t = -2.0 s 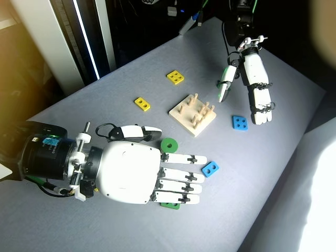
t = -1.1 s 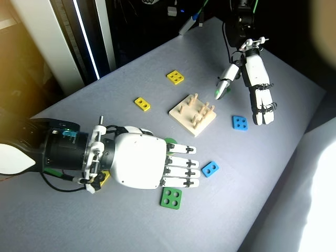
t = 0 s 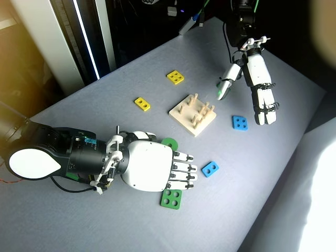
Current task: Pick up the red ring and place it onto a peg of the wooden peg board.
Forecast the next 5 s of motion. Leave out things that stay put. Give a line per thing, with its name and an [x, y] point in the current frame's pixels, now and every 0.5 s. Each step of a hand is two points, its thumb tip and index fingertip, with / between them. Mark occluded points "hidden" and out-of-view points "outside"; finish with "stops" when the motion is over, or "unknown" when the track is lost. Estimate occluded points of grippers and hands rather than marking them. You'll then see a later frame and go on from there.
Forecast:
left robot hand: [157, 140]/[193, 158] [158, 141]/[194, 158] [158, 141]/[191, 156] [159, 141]/[188, 154] [159, 141]/[186, 153] [159, 141]/[183, 151] [160, 142]/[180, 148] [161, 141]/[178, 146] [167, 129]/[185, 134] [173, 108]/[191, 110] [177, 102]/[195, 102]
right robot hand: [218, 99]/[261, 124] [218, 99]/[260, 124] [218, 99]/[261, 125] [218, 99]/[262, 125] [218, 99]/[262, 125] [218, 99]/[262, 125] [217, 98]/[262, 125] [217, 98]/[262, 125] [220, 99]/[265, 124] [224, 100]/[268, 124] [225, 101]/[268, 124]

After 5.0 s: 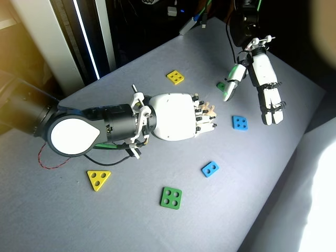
left robot hand: [177, 102]/[195, 102] [179, 98]/[196, 97] [180, 96]/[197, 95] [180, 98]/[197, 96] [180, 97]/[197, 96] [179, 99]/[197, 98] [179, 101]/[196, 99] [179, 101]/[196, 100] [179, 102]/[196, 101] [178, 102]/[198, 99] [174, 96]/[210, 103]
right robot hand: [225, 101]/[268, 124] [226, 101]/[270, 125] [225, 101]/[270, 125] [225, 102]/[270, 125] [226, 102]/[271, 125] [225, 102]/[269, 127] [225, 102]/[269, 127] [225, 102]/[269, 127] [225, 102]/[269, 127] [225, 102]/[269, 127] [228, 93]/[278, 112]

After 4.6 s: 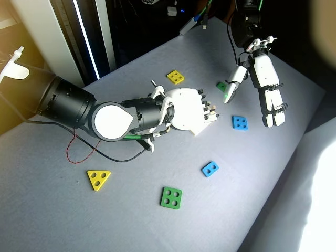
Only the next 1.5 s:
left robot hand: [177, 101]/[198, 98] [173, 95]/[212, 104] [169, 89]/[226, 110] [165, 84]/[237, 114]
right robot hand: [225, 102]/[269, 127] [229, 91]/[281, 109] [234, 79]/[292, 91] [238, 69]/[301, 77]

